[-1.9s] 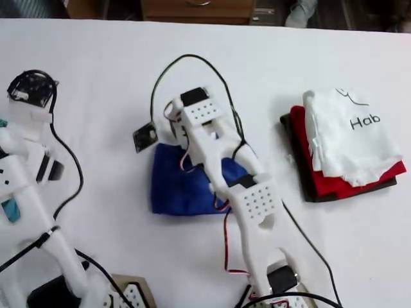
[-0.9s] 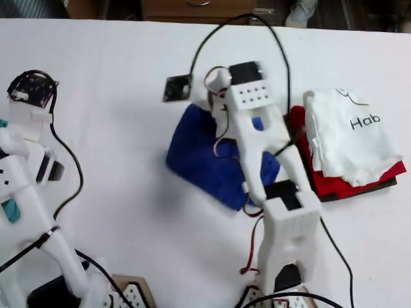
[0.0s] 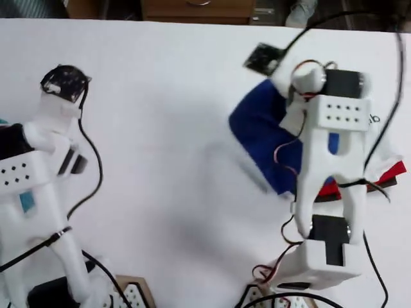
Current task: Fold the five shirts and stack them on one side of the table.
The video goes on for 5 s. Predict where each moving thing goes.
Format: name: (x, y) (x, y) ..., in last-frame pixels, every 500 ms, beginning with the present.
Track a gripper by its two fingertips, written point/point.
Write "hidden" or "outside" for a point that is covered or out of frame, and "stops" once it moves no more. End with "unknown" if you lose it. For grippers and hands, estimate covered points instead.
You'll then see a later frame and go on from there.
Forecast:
blue folded shirt: (292, 137) (328, 124) (341, 126) (353, 128) (361, 130) stops
left gripper: (86, 162)/(83, 167) (96, 158)/(92, 164) (98, 164)/(94, 169) (100, 169)/(96, 174) (101, 172)/(98, 177) (101, 172)/(98, 177) (101, 172)/(98, 177) (95, 171)/(91, 176) (85, 169)/(82, 175) outside outside
right gripper: (297, 122)/(302, 123) (333, 109)/(338, 111) (351, 113)/(356, 115) (369, 116)/(373, 118) (380, 115)/(386, 120) (380, 109)/(392, 117) (365, 115)/(380, 123) (345, 120)/(360, 124) (320, 134)/(334, 133) (297, 181)/(309, 174) (294, 210)/(305, 202)

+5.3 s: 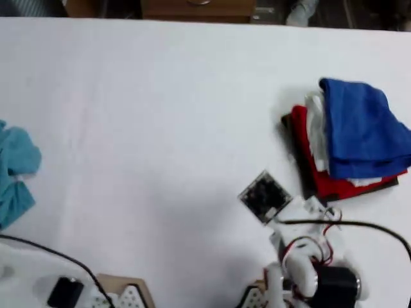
teal shirt: (14, 175) (15, 174) (71, 168) (105, 165) (104, 167) (104, 168) (119, 165) (134, 161) (153, 160) stops
right gripper: (292, 216)/(303, 209) (292, 216)/(303, 209) (307, 211)/(321, 207) (288, 205)/(302, 200) (220, 201)/(229, 185) (151, 196)/(155, 171) (181, 167)/(185, 151) (211, 137)/(216, 132) (246, 142)/(260, 130) (168, 194)/(174, 171) (155, 206)/(158, 191)

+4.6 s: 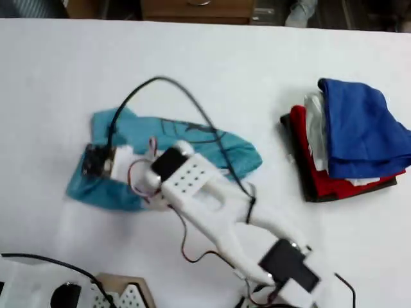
teal shirt: (153, 160) (153, 160) (176, 152) (186, 150) (189, 149) (189, 150) (189, 150) (189, 150) (189, 151) stops
right gripper: (153, 204)/(157, 180) (156, 206)/(159, 194) (209, 150)/(213, 146) (191, 182)/(194, 166) (175, 218)/(176, 196) (168, 213)/(170, 193) (161, 208)/(163, 190) (176, 211)/(176, 194) (175, 218)/(173, 201) (170, 222)/(168, 206) (170, 210)/(169, 204)

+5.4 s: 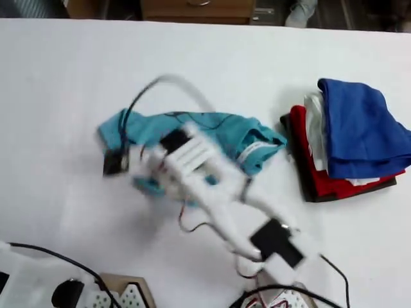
teal shirt: (189, 153) (202, 148) (211, 147) (211, 148) (211, 148) (210, 149) (209, 150) (203, 130) (199, 117) (213, 115) (207, 112)
left gripper: outside outside (104, 158)/(88, 146) (129, 171)/(112, 150) (132, 181)/(117, 155) (127, 171)/(118, 155) (121, 156)/(118, 153) (89, 96)/(85, 92) (65, 98)/(60, 94) (27, 106)/(20, 101) (7, 119)/(3, 112)
right gripper: (175, 191)/(175, 185) (247, 139)/(250, 135) (290, 126)/(295, 123) (292, 127)/(296, 124) (292, 127)/(296, 124) (290, 128)/(295, 125) (289, 129)/(293, 126) (277, 76)/(284, 73) (307, 13)/(316, 10) (335, 0)/(345, 0) outside

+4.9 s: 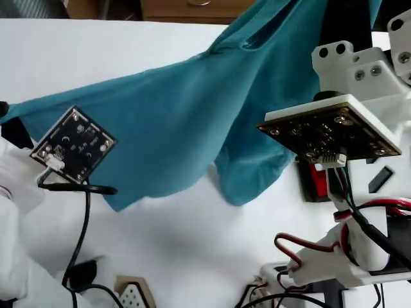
teal shirt: (205, 112) (215, 113) (209, 147) (162, 198) (134, 218) (131, 219) (132, 218) (139, 209) (152, 204) (151, 206) (146, 209)
left gripper: (8, 118)/(4, 110) (4, 123)/(1, 117) (2, 139)/(0, 133) (5, 141)/(1, 136) (7, 145)/(3, 141) (9, 159)/(5, 155) (10, 162)/(5, 158) (44, 167)/(40, 163) (75, 177)/(70, 173) (73, 177)/(68, 173) (64, 173)/(59, 169)
right gripper: outside outside outside (295, 5)/(337, 0) (246, 67)/(278, 58) (165, 169)/(180, 156) (155, 183)/(161, 177) (179, 149)/(184, 145) (186, 130)/(200, 120) (183, 147)/(198, 135) (178, 172)/(193, 159)

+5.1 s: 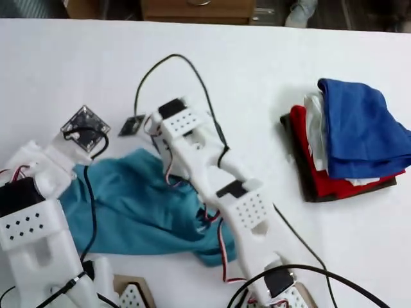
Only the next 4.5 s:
teal shirt: (145, 210) (145, 210) (149, 204) (154, 197) (159, 192) stops
right gripper: (177, 176)/(192, 164) (176, 183)/(188, 172) (183, 168)/(193, 159) (193, 147)/(200, 141) (200, 130)/(207, 125) (197, 127)/(212, 118) (202, 124)/(215, 116) (205, 137)/(216, 131) (200, 130)/(211, 124) (204, 126)/(211, 122)

